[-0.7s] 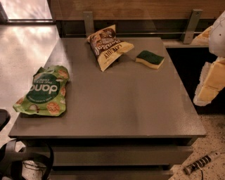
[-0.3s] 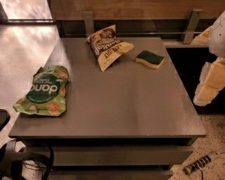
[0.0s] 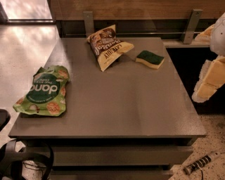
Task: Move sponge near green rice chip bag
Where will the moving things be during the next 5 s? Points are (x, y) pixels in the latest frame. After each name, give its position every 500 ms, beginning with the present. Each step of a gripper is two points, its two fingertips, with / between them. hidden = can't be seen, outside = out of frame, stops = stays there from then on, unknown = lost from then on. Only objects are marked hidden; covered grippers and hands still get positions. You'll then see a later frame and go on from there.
green and yellow sponge: (150, 59) (150, 59) (150, 59) (150, 59) (150, 59) (150, 59) (150, 59) (150, 59) (149, 59) (147, 59) (144, 59)
robot gripper: (197, 99)/(196, 39) (190, 92)/(206, 43) (184, 83)/(207, 42) (177, 73)/(204, 38) (170, 63)/(200, 34) (162, 65)/(189, 38) (154, 67)/(177, 43) (147, 68)/(168, 48) (143, 70)/(163, 52) (141, 69)/(157, 55) (142, 66)/(153, 56)

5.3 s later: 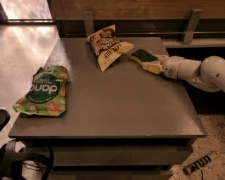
green and yellow sponge: (144, 58) (145, 57) (149, 52) (150, 53) (137, 60) (118, 69) (99, 79) (92, 81) (85, 82) (85, 85) (88, 97)
robot gripper: (142, 66)/(153, 57) (143, 64)/(154, 55) (148, 59)/(158, 50) (150, 62)/(161, 50) (138, 70)/(148, 55) (120, 79)/(129, 63) (102, 89)/(109, 71) (94, 91)/(103, 73) (86, 93)/(96, 75) (86, 96)/(98, 71) (85, 108)/(105, 65)

